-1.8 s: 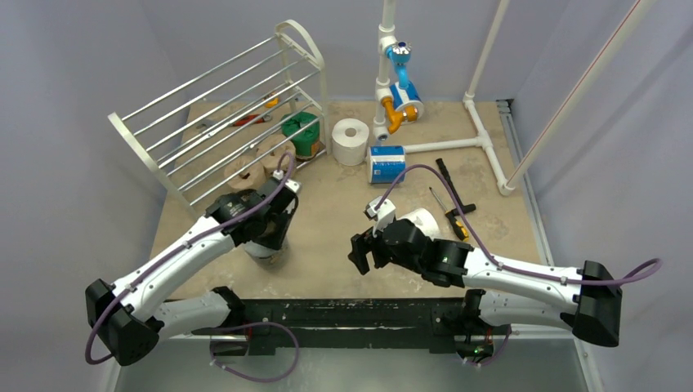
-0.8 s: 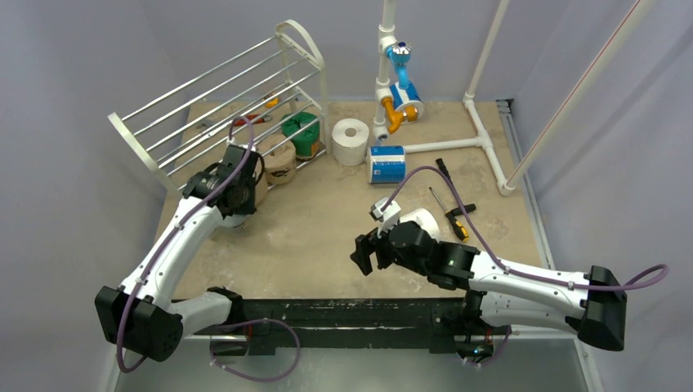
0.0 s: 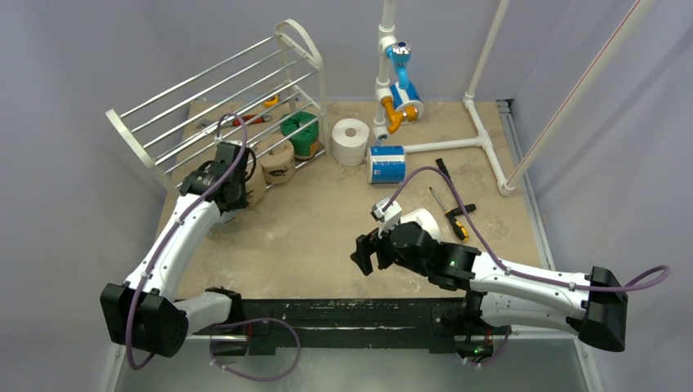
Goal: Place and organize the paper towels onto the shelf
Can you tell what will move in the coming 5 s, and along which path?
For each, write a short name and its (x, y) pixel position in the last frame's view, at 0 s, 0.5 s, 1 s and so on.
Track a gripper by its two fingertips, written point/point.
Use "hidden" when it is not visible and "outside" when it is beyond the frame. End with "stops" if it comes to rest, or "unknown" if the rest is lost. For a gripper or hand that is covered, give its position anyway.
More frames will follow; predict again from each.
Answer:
gray wrapped paper roll: (225, 206) (228, 213) (228, 212) (241, 222) (252, 227) stops
robot's left gripper: (225, 203)/(233, 202) (223, 204)/(237, 203) (229, 206)/(238, 206) (233, 214)/(236, 214) (232, 218)/(256, 220) (172, 226)/(203, 212) (148, 224)/(181, 200) (152, 206)/(178, 187) (166, 189)/(180, 179) (173, 191)/(179, 187) (181, 200)/(187, 196)
robot's right gripper: (351, 255)/(374, 239) (351, 255)/(374, 239) (351, 255)/(373, 239) (351, 253)/(374, 237) (347, 243)/(372, 229) (346, 215)/(374, 206) (340, 206)/(368, 197) (347, 201)/(374, 193) stops

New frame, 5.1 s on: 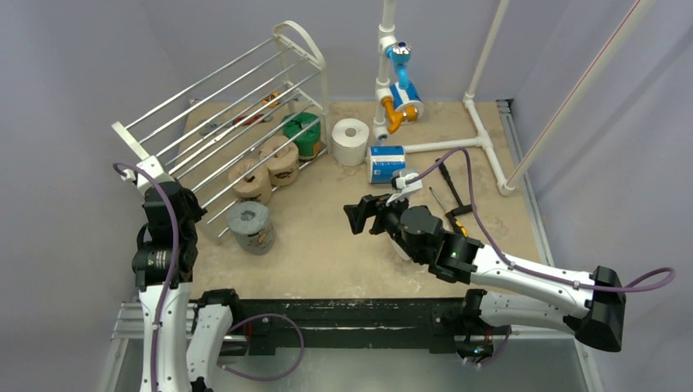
gray wrapped paper roll: (252, 227) (254, 229) (256, 230) (260, 231) (263, 232) (263, 232) (263, 232) (263, 232) (263, 232) (264, 232) (271, 235)
white wire shelf: (230, 128) (231, 130) (234, 131) (239, 131) (243, 130) (243, 130) (243, 130) (243, 130) (243, 130) (244, 130) (249, 130)
brown wrapped paper roll: (250, 181) (253, 183) (256, 184) (262, 182) (265, 181) (265, 181) (265, 181) (265, 181) (265, 181) (267, 181) (273, 181)
brown wrapped paper roll: (280, 160) (282, 162) (285, 163) (289, 160) (291, 158) (291, 158) (291, 158) (291, 158) (291, 158) (292, 158) (297, 155)
robot's left gripper: (183, 202)/(189, 199) (191, 210)/(196, 207) (195, 209)/(200, 206) (206, 207)/(211, 204) (221, 221)/(225, 218) (218, 225)/(226, 220) (214, 228)/(222, 223) (198, 229)/(212, 219) (195, 212)/(219, 198) (210, 196)/(222, 191) (220, 197)/(230, 193)
robot's right gripper: (345, 205)/(373, 197) (322, 214)/(349, 203) (287, 229)/(312, 219) (262, 224)/(287, 217) (264, 228)/(284, 223) (263, 229)/(287, 223) (269, 220)/(292, 215) (266, 220)/(289, 215) (275, 219)/(299, 212) (295, 221)/(319, 213) (301, 219)/(327, 211)

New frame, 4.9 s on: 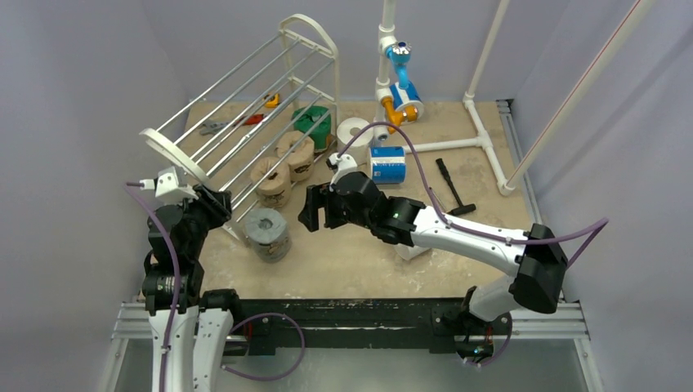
gray wrapped paper roll: (267, 234) (280, 238) (286, 240) (291, 242) (296, 240) (300, 229) (294, 214) (289, 211) (286, 211) stops
white wire shelf: (247, 130) (257, 129) (261, 129) stops
brown wrapped paper roll: (271, 181) (281, 180) (286, 179) stops
brown wrapped paper roll: (296, 156) (302, 154) (306, 152) stops
robot's left gripper: (218, 196)/(228, 192) (237, 198)/(246, 195) (249, 197)/(259, 195) (257, 197)/(267, 196) stops
robot's right gripper: (300, 217)/(325, 208) (295, 220)/(322, 214) (297, 229)/(323, 224) (294, 235)/(317, 230) (299, 236)/(311, 232) (310, 216)/(321, 215) (302, 203)/(313, 203) (297, 198)/(307, 200) (293, 199)/(303, 201) (290, 201)/(299, 204) (288, 201)/(296, 203)

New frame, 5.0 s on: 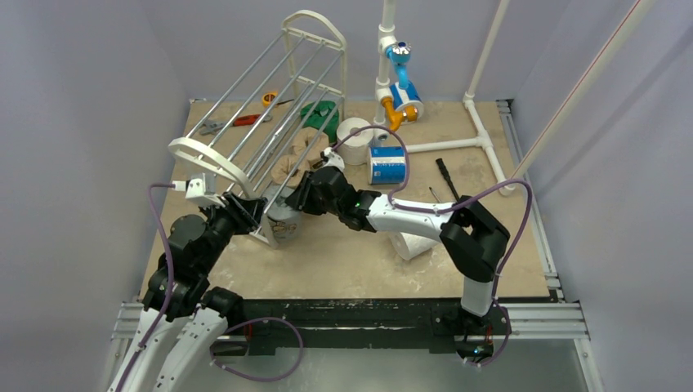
robot's right gripper: (287, 201)/(296, 203) (280, 202)/(290, 203) (274, 204)/(292, 205) (276, 208)/(295, 207) (274, 210)/(286, 208) (272, 211)/(285, 209) (281, 216)/(297, 213) (283, 221)/(303, 214) (285, 227)/(303, 214) (285, 222)/(302, 207) (283, 221)/(298, 206)

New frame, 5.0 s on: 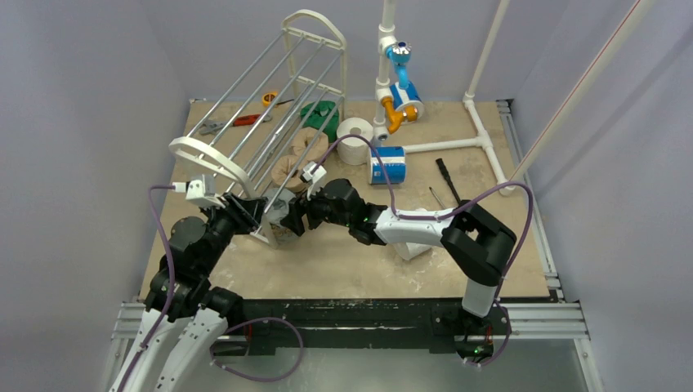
robot's left gripper: (257, 200)/(266, 199) (257, 200)/(266, 199) (246, 224)/(263, 221) (230, 236)/(247, 231) (249, 247)/(261, 238) (247, 241)/(257, 227) (249, 240)/(256, 223) (242, 240)/(250, 222) (246, 231)/(253, 213) (251, 224)/(256, 210) (255, 218)/(257, 211)

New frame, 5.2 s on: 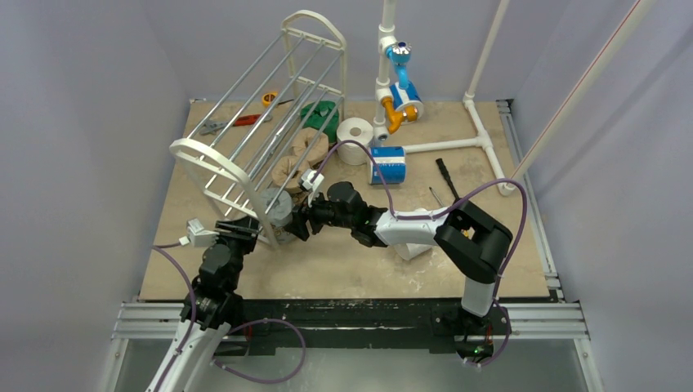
robot's left gripper: (256, 218)/(258, 212) (257, 216)/(258, 215) (257, 217)/(257, 215) (257, 217)/(257, 215) (257, 217)/(257, 215) (256, 217)/(257, 216) (255, 219)/(256, 217) (246, 222)/(248, 219) (239, 228)/(242, 224) stops
robot's right gripper: (284, 228)/(296, 213) (285, 230)/(297, 213) (285, 226)/(302, 210) (280, 207)/(300, 202) (284, 210)/(302, 209) (288, 208)/(291, 208) (288, 209)/(290, 209) (293, 207)/(295, 207) (289, 204)/(290, 204) stops

